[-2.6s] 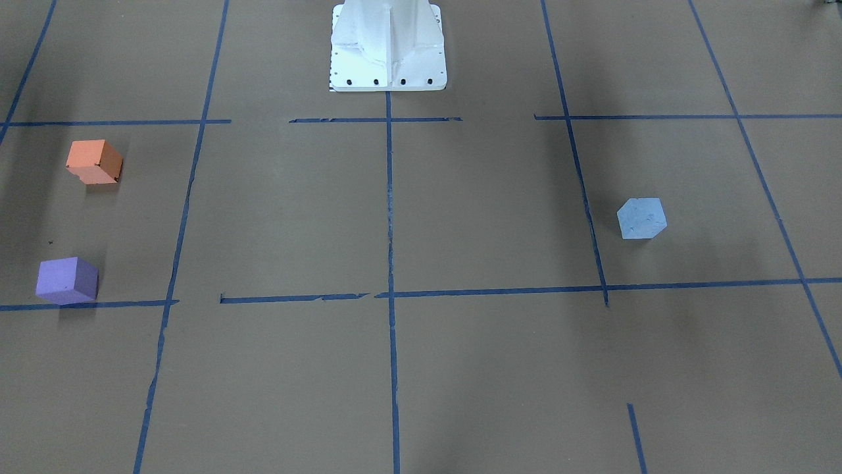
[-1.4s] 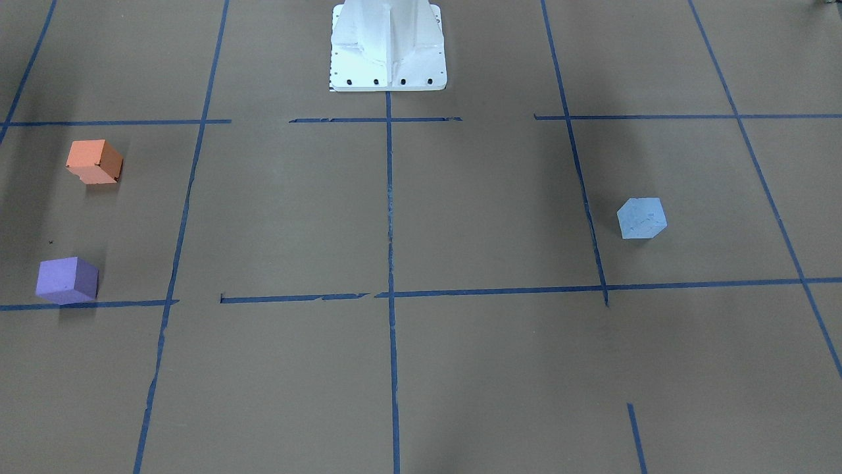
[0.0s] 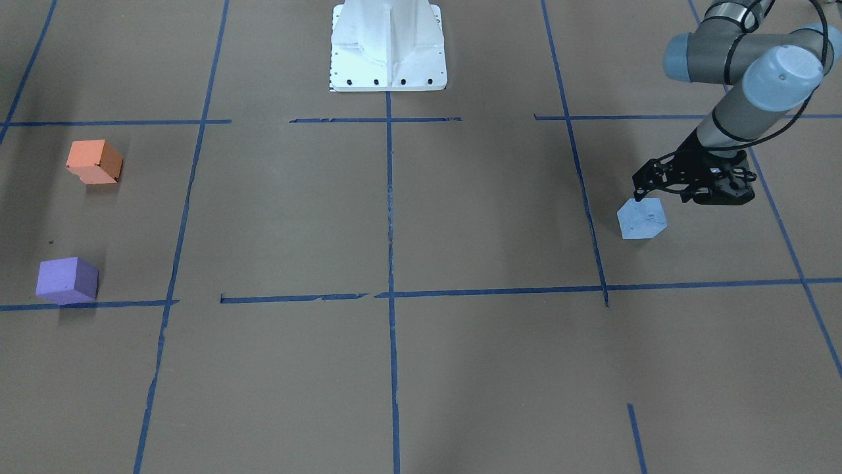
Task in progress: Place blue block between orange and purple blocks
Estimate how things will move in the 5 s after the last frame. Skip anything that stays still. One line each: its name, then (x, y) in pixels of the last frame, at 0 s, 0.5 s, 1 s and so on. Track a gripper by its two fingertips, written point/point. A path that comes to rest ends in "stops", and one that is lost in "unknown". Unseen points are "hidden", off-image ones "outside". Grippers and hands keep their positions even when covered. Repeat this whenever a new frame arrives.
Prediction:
light blue block: (642, 219) (642, 219) (609, 218) (550, 216) (490, 213) (428, 209) (400, 207) stops
robot's left gripper: (673, 203)/(630, 203) (664, 215)/(621, 216) (653, 221)/(616, 221) (601, 231)/(571, 230) (487, 213)/(458, 213) (417, 210)/(389, 212) (414, 210)/(376, 212) (445, 218)/(398, 220) (579, 232)/(527, 225) (782, 230)/(723, 221) outside
robot's right gripper: outside outside outside outside outside outside outside outside outside (80, 178)/(20, 192) (248, 178)/(193, 187)

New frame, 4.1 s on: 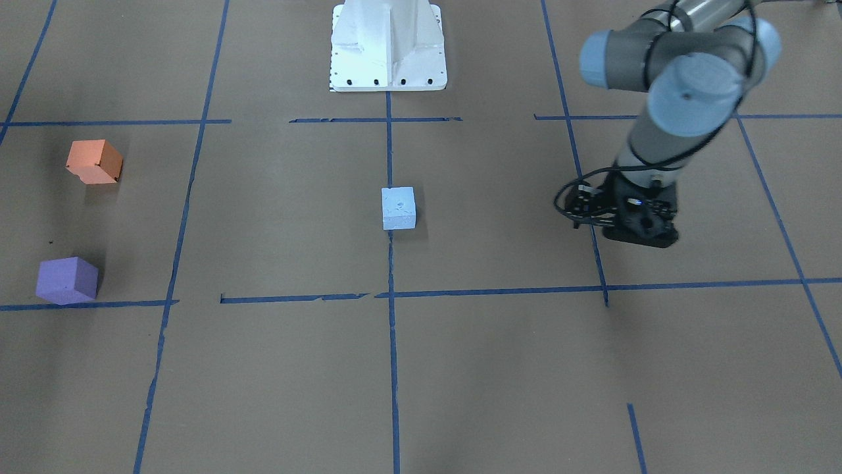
light blue block: (399, 208) (399, 208) (399, 208) (399, 208) (399, 208) (394, 210) (386, 212) (360, 215) (216, 217) (93, 219) (91, 221)
robot's left gripper: (632, 236)/(578, 227) (834, 219)/(774, 211) outside outside stops
robot's right gripper: outside (133, 182)/(74, 194) (285, 177)/(231, 184) (388, 192)/(338, 192) (426, 210)/(380, 209) (419, 211)/(376, 212) (411, 214)/(382, 215) (328, 231)/(297, 233) (179, 231)/(146, 235) (111, 218)/(78, 221) (102, 217)/(67, 219)

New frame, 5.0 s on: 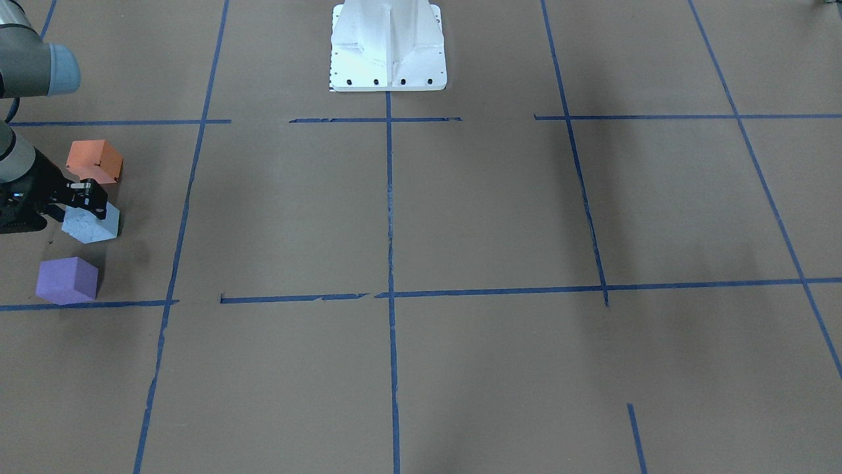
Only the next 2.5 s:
robot's right gripper: (102, 217)/(67, 219) (86, 213)/(34, 218) outside outside stops

